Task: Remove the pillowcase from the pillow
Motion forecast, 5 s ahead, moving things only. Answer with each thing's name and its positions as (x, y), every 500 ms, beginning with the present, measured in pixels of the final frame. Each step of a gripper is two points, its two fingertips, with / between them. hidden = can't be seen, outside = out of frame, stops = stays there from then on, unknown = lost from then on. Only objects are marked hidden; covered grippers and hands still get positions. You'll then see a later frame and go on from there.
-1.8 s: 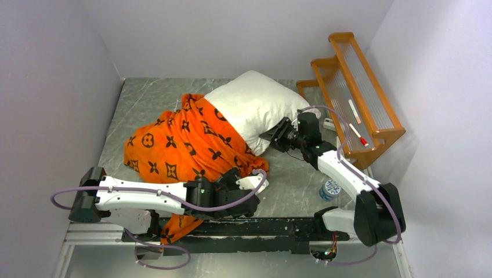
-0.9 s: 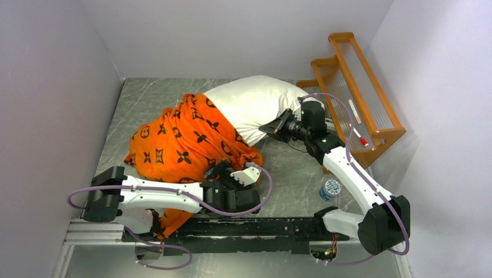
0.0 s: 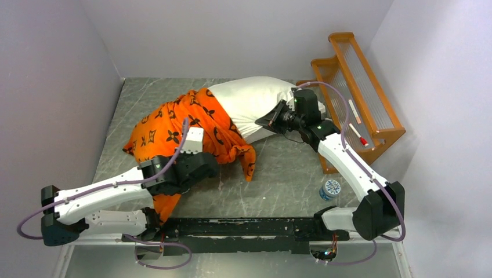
white pillow: (240, 116) (241, 116) (240, 119) (241, 121) (241, 120) (241, 120) (241, 122) (241, 125) (241, 125) (240, 128) (240, 131)
orange patterned pillowcase: (188, 138) (188, 138) (192, 145) (191, 151) (191, 151) (190, 148) (193, 152) (198, 159) (197, 159) (195, 161) (195, 163)
robot's left gripper: (194, 161)/(194, 161) (184, 166)/(184, 166) (189, 165)/(204, 167) (207, 156)/(227, 156) (201, 152)/(201, 152) (184, 161)/(184, 161) (182, 160)/(187, 160) (195, 145)/(215, 148) (191, 148)/(191, 148) (179, 156)/(179, 156) (189, 161)/(189, 161)
robot's right gripper: (258, 122)/(258, 122) (259, 119)/(259, 119) (262, 130)/(262, 130) (262, 133)/(262, 133) (262, 132)/(262, 132) (260, 127)/(260, 127) (263, 132)/(263, 132) (271, 144)/(271, 144) (271, 145)/(271, 145) (270, 146)/(272, 147) (249, 99)/(263, 102)

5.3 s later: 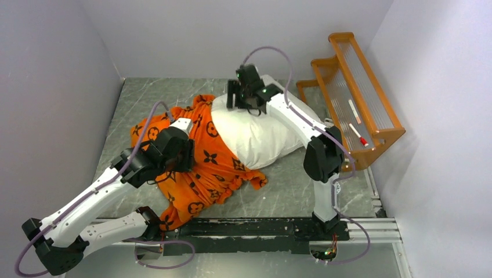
white pillow: (241, 134) (249, 140) (249, 140) (249, 139) (249, 138) (248, 138) (248, 138) (246, 138) (244, 138) stops
orange patterned pillowcase: (195, 164) (197, 167) (192, 163) (191, 163) (192, 162) (191, 162) (191, 162) (190, 163) (189, 165) (188, 166) (187, 170)
robot's left gripper: (185, 160)/(195, 162) (189, 123)/(213, 127) (184, 109)/(203, 111) (188, 121)/(188, 121) (148, 132)/(148, 132) (159, 110)/(179, 108) (183, 125)/(184, 125) (145, 137)/(146, 137) (138, 125)/(155, 117) (183, 114)/(196, 114) (170, 127)/(170, 127)
robot's right gripper: (228, 105)/(244, 106) (242, 136)/(249, 138) (240, 136)/(246, 139) (247, 135)/(253, 137) (257, 128)/(263, 132) stops

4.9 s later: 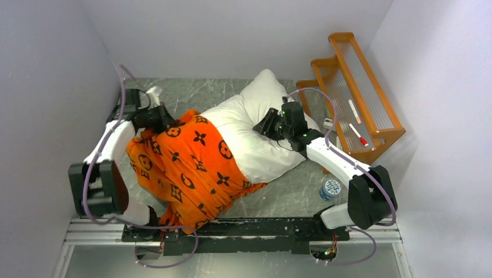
white pillow: (243, 138) (239, 139) (240, 140) (241, 141) (244, 138) (246, 135) (245, 132) (244, 126) (243, 121) (243, 117) (244, 115)
orange patterned pillowcase: (188, 169) (185, 176) (185, 173) (185, 170) (185, 165) (182, 159) (180, 157) (180, 155) (180, 154) (177, 149) (176, 147)
robot's left gripper: (180, 127)/(180, 127) (156, 139)/(156, 139) (183, 119)/(184, 119) (190, 107)/(191, 107) (180, 108)/(180, 108) (151, 111)/(151, 111) (139, 87)/(157, 82) (185, 114)/(204, 119) (208, 158)/(225, 170) (217, 171)/(235, 187) (214, 163)/(234, 179)
robot's right gripper: (255, 129)/(261, 132) (254, 128)/(260, 132) (234, 110)/(253, 109) (221, 100)/(244, 102) (243, 106)/(243, 106) (247, 98)/(248, 98) (257, 97)/(275, 101) (263, 163)/(278, 171) (256, 154)/(265, 163) (256, 137)/(256, 137) (255, 137)/(255, 137)

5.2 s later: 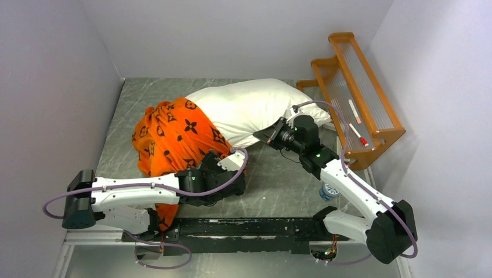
white pillow: (244, 115) (244, 113) (244, 112) (244, 115) (244, 116) (245, 116) (246, 119) (246, 123) (247, 127) stops
orange patterned pillowcase: (176, 147) (176, 144) (177, 141) (177, 145) (176, 149) (172, 153) (172, 157) (174, 161) (175, 166) stops
robot's left gripper: (208, 163)/(228, 177) (203, 160)/(203, 160) (190, 166)/(190, 166) (185, 169)/(193, 170) (209, 150)/(229, 155) (202, 149)/(202, 149) (182, 166)/(185, 166) (184, 152)/(207, 156) (152, 139)/(177, 134) (152, 162)/(174, 154) (166, 166)/(166, 166)
robot's right gripper: (255, 134)/(255, 134) (254, 128)/(254, 128) (255, 123)/(255, 123) (255, 125)/(256, 125) (257, 129)/(257, 129) (257, 130)/(257, 130) (255, 131)/(256, 131) (261, 151)/(269, 156) (242, 163)/(254, 165) (233, 165)/(247, 165) (231, 148)/(245, 150)

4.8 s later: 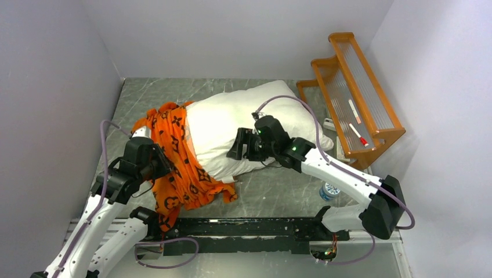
white pillow: (247, 130) (248, 128) (248, 128) (246, 128) (245, 128) (245, 128) (244, 129) (244, 129) (244, 128) (241, 117) (239, 111)
orange patterned pillowcase: (177, 167) (175, 162) (175, 165) (173, 164) (172, 164) (174, 169) (176, 174) (176, 174) (176, 175) (172, 165) (166, 158)
robot's left gripper: (168, 167)/(173, 164) (147, 168)/(147, 168) (147, 163)/(165, 156) (176, 167)/(177, 166) (145, 161)/(145, 161) (146, 152)/(164, 149) (178, 141)/(179, 141) (160, 148)/(174, 147) (172, 153)/(187, 154) (187, 156)/(198, 159) (203, 165)/(216, 173)
robot's right gripper: (228, 154)/(243, 155) (240, 142)/(252, 145) (241, 145)/(252, 148) (239, 147)/(251, 151) (237, 144)/(249, 147) (238, 149)/(251, 153) (243, 160)/(256, 164) (248, 166)/(262, 172) (243, 166)/(253, 175) (231, 138)/(231, 138) (230, 131)/(230, 131)

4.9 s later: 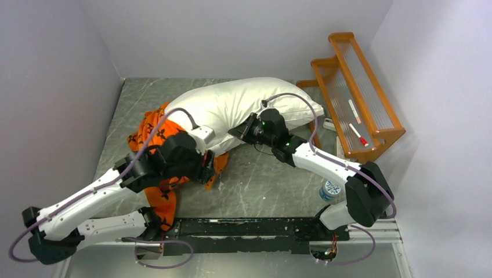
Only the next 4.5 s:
white pillow: (239, 111) (239, 111) (240, 111) (241, 111) (248, 106) (252, 116) (253, 123) (251, 128) stops
orange patterned pillowcase: (166, 158) (165, 157) (165, 157) (168, 158) (174, 159) (176, 165) (178, 173) (176, 177) stops
robot's left gripper: (203, 165)/(215, 172) (197, 161)/(214, 168) (194, 165)/(218, 175) (192, 166)/(199, 168) (180, 177)/(181, 177) (174, 172)/(189, 174) (181, 151)/(206, 153) (171, 159)/(179, 158) (173, 161)/(174, 161) (181, 161)/(181, 161)
robot's right gripper: (230, 131)/(230, 131) (232, 133)/(232, 133) (234, 134)/(234, 134) (238, 134)/(238, 134) (255, 115)/(255, 115) (262, 133)/(264, 134) (266, 151)/(268, 153) (265, 152)/(268, 153) (265, 150)/(271, 153) (224, 117)/(240, 116)

